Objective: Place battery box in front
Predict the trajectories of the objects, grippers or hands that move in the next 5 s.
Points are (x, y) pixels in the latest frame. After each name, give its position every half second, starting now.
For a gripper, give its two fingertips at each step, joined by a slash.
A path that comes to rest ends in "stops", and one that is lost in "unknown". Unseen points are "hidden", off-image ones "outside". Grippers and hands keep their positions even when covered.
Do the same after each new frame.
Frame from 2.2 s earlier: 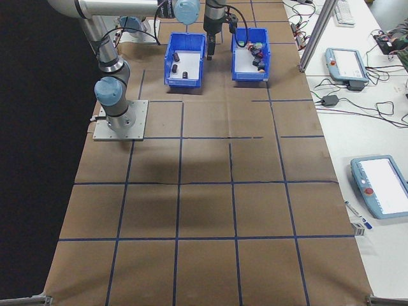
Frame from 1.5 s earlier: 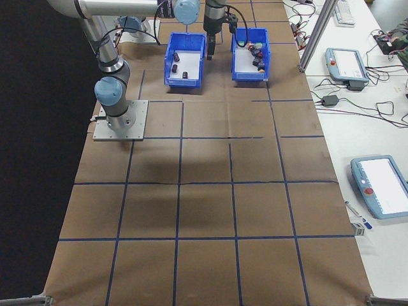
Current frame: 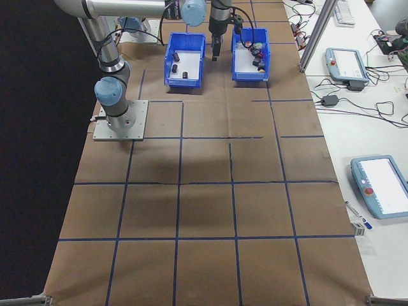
blue bin with colored buttons: (251, 55) (251, 55) (251, 55) (251, 55) (251, 55) (251, 55) (251, 55) (251, 55) (251, 55) (253, 55) (263, 62)
right gripper: (214, 61)/(215, 54) (229, 56)/(224, 46) (239, 47)/(228, 39) (246, 35)/(228, 32) (246, 30)/(228, 30) (244, 32)/(227, 32) (244, 37)/(227, 37) (244, 42)/(228, 42) (243, 44)/(231, 44) (241, 42)/(235, 41) (248, 48)/(243, 48)
left gripper: outside outside outside (170, 24)/(187, 24) (166, 31)/(184, 32) (163, 38)/(180, 38) (162, 43)/(178, 43) (161, 48)/(177, 48) (162, 51)/(176, 51) (167, 52)/(173, 52) (171, 45)/(176, 45)

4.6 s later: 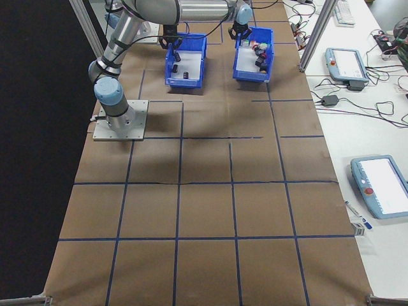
blue bin with black batteries: (186, 61) (192, 53) (199, 46) (213, 41) (237, 38) (245, 43) (249, 51) (252, 57) stops
blue bin with colored buttons: (254, 55) (266, 64) (278, 73) (274, 85) (251, 98) (242, 101) (236, 101) (229, 100) (217, 94) (206, 88) (199, 82)
right gripper: (241, 41)/(237, 41) (250, 51)/(246, 51) (260, 61)/(255, 60) (254, 72)/(249, 72) (230, 84)/(226, 84) (220, 87)/(216, 87) (215, 89)/(210, 89) (208, 88)/(203, 88) (198, 82)/(193, 82) (187, 76)/(183, 76) (181, 70)/(177, 70)
left gripper: (168, 52)/(173, 52) (173, 42)/(178, 42) (178, 33)/(183, 33) (193, 27)/(197, 27) (218, 24)/(222, 24) (225, 29)/(233, 29) (228, 37)/(239, 37) (229, 43)/(244, 43) outside outside outside

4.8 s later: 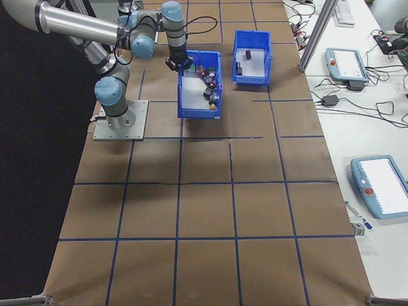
blue bin with colored buttons: (200, 85) (198, 78) (196, 71) (194, 67) stops
right gripper: (182, 73)/(178, 73) (181, 66)/(177, 66) (180, 59)/(175, 59) (182, 54)/(174, 55) (187, 51)/(173, 53) (194, 51)/(179, 52) (202, 56)/(193, 53) (211, 61)/(207, 54) (218, 61)/(216, 54) (225, 61)/(224, 54) (229, 61)/(229, 54)

